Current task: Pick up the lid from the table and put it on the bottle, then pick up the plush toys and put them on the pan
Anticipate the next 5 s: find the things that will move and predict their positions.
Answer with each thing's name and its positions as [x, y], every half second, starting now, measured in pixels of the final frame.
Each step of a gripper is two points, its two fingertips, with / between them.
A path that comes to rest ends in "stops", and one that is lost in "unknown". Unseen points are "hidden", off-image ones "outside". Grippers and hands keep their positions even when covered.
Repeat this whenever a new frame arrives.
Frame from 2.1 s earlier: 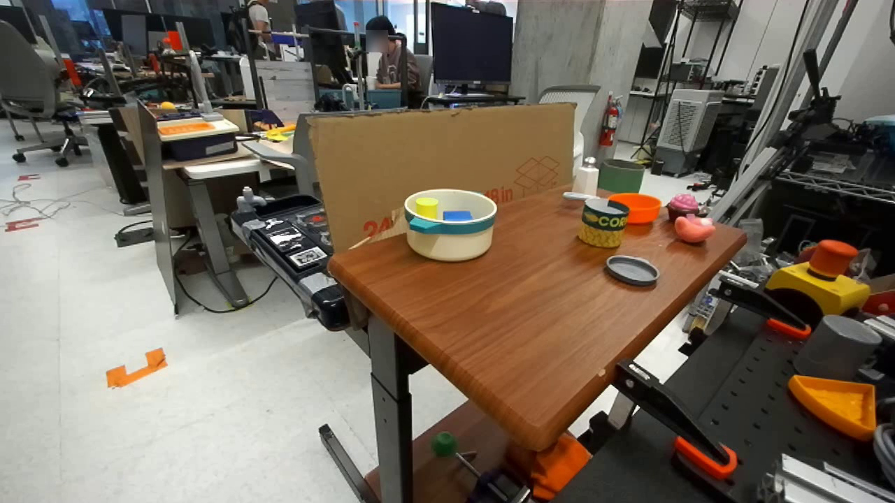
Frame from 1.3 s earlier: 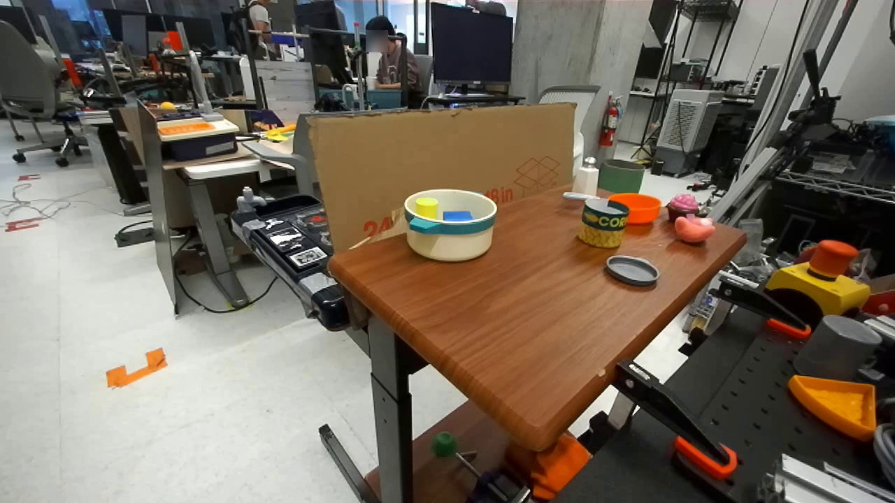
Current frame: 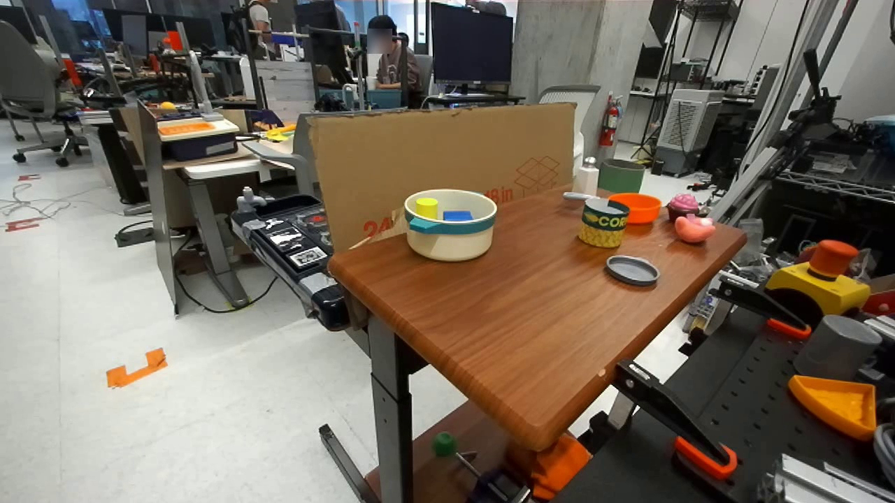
gripper: outside outside outside outside [702, 18]/[626, 23] [698, 39]/[635, 58] [706, 69]/[654, 91] [722, 111]/[670, 136] [707, 156]/[652, 181] [669, 174]/[615, 195] [662, 179]/[609, 200]

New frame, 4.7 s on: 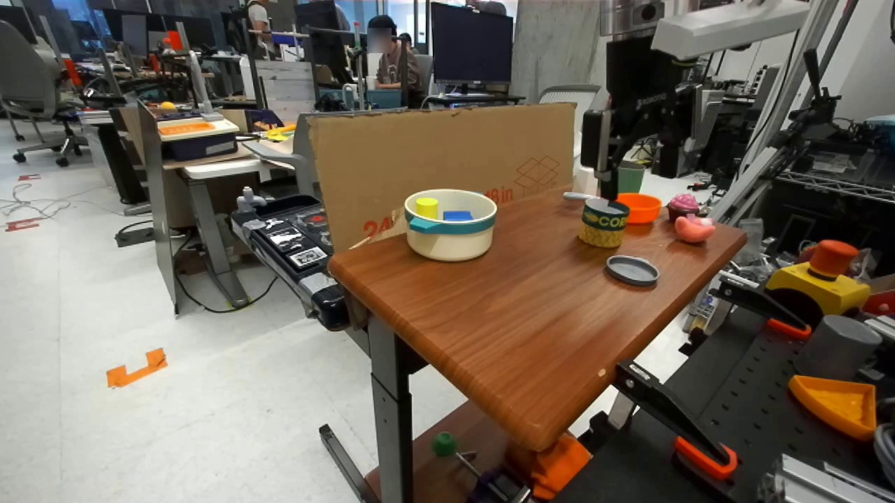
gripper: [665, 177]/[612, 198] [656, 184]/[602, 203] [657, 191]/[606, 213] [668, 189]/[619, 213] [678, 207]/[629, 232] [680, 222]/[632, 247] [667, 222]/[620, 247] [641, 212]/[592, 233] [637, 211]/[589, 231] [628, 215]/[582, 234] [647, 206]/[603, 227]

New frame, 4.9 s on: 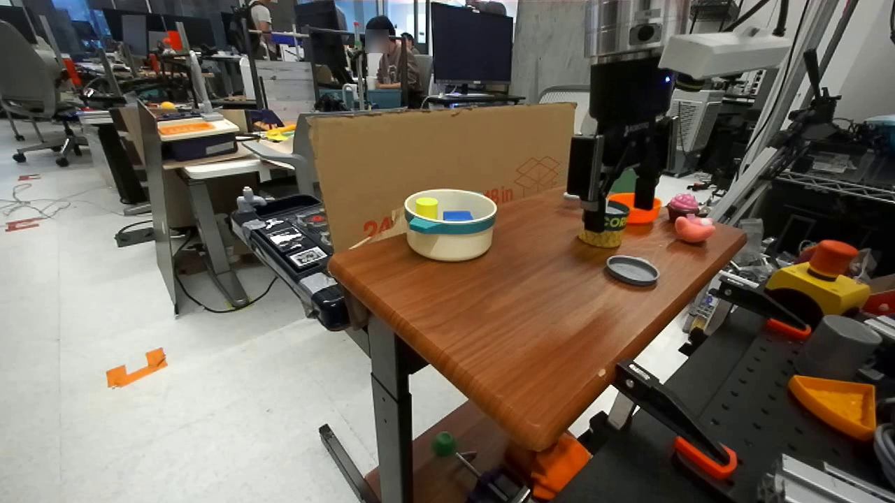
gripper: [641, 209]/[597, 230] [662, 194]/[618, 215] [677, 191]/[635, 215] [677, 202]/[635, 229] [667, 213]/[627, 245] [652, 211]/[612, 243] [640, 216]/[596, 242] [646, 215]/[603, 240] [660, 219]/[621, 247] stops

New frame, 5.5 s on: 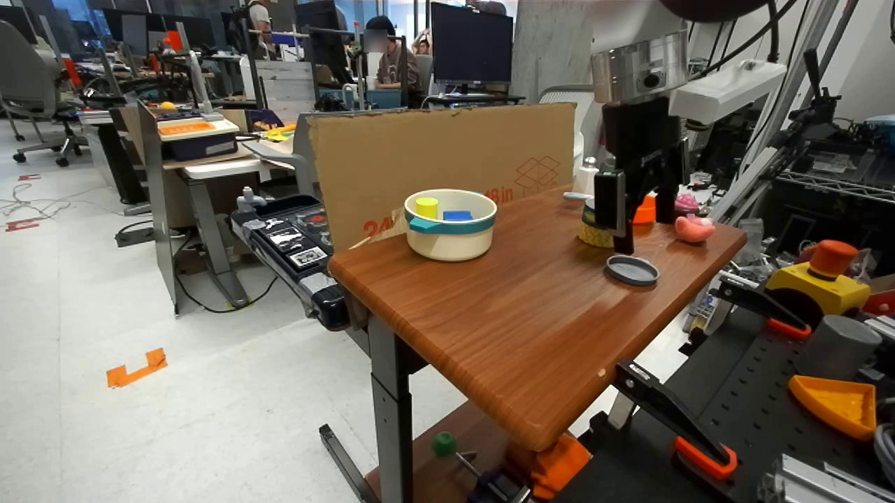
gripper: [663, 223]/[626, 252] [662, 228]/[625, 257] [653, 234]/[618, 264] [644, 230]/[614, 262] [637, 233]/[606, 265] [643, 244]/[609, 277] [642, 246]/[609, 279] [630, 259]/[610, 280] [621, 268]/[618, 271] stops

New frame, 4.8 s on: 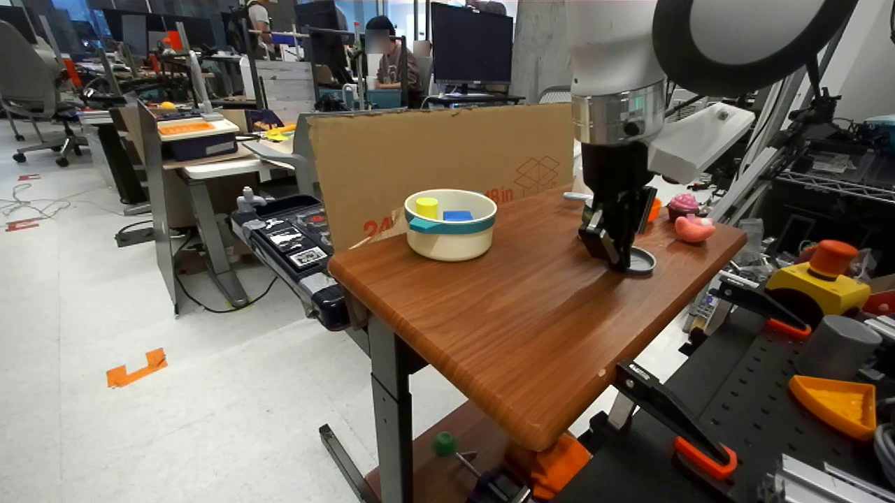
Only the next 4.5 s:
gray round lid: [631, 260] [624, 259] [624, 254] [623, 241] [613, 218] [611, 199] [608, 194] [598, 196] [587, 200] [588, 193]
gripper: [619, 267]/[617, 270] [612, 265]/[609, 268] [612, 260]/[609, 263] [611, 248]/[608, 251] [601, 223]/[598, 225] [598, 198]/[594, 200] [604, 193]/[600, 195] [585, 201]/[582, 202] [570, 203]/[567, 205] [572, 198]/[568, 199]

